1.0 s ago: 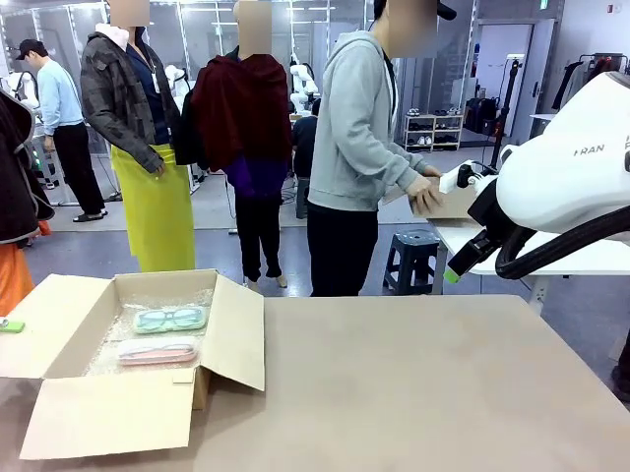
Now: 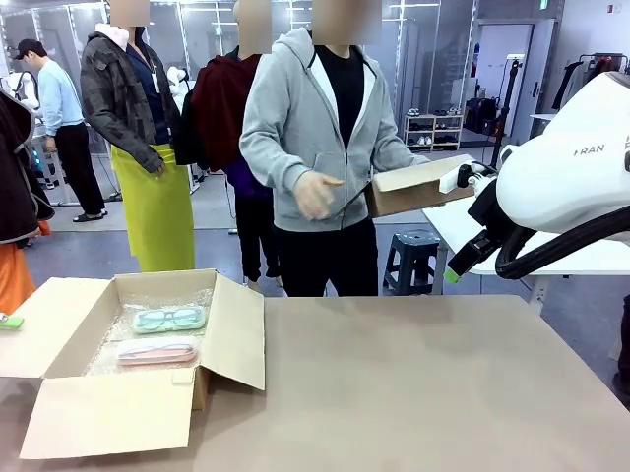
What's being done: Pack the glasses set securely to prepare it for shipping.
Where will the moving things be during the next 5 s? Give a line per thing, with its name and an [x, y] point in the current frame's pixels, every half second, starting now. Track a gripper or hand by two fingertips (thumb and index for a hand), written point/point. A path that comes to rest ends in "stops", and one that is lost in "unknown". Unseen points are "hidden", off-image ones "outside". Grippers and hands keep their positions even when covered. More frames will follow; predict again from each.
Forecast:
empty cardboard box lined with bubble wrap: [421, 188] [376, 220] [330, 253] [318, 317] [317, 347] stops
human hand on the left: [343, 182]/[331, 203] [314, 197]/[305, 208] [286, 212]/[279, 213] [267, 255]/[260, 253] [262, 273]/[254, 274] [265, 270]/[257, 278] [265, 267]/[258, 278] [304, 266]/[298, 276] [305, 265]/[300, 275] [293, 265]/[287, 275] [279, 265]/[274, 275]
human hand on the right: [431, 163]/[436, 174] [401, 191]/[408, 199] [371, 220]/[380, 223] [362, 257]/[371, 258] [368, 274]/[375, 277] [380, 276]/[383, 283] [393, 271]/[395, 280] [394, 270]/[397, 278] [392, 267]/[396, 275] [383, 266]/[387, 274] [372, 267]/[376, 274]
robot's left gripper: [14, 320]/[19, 339] outside outside outside [15, 233]/[11, 234] [36, 251]/[40, 238] [41, 289]/[47, 265] stops

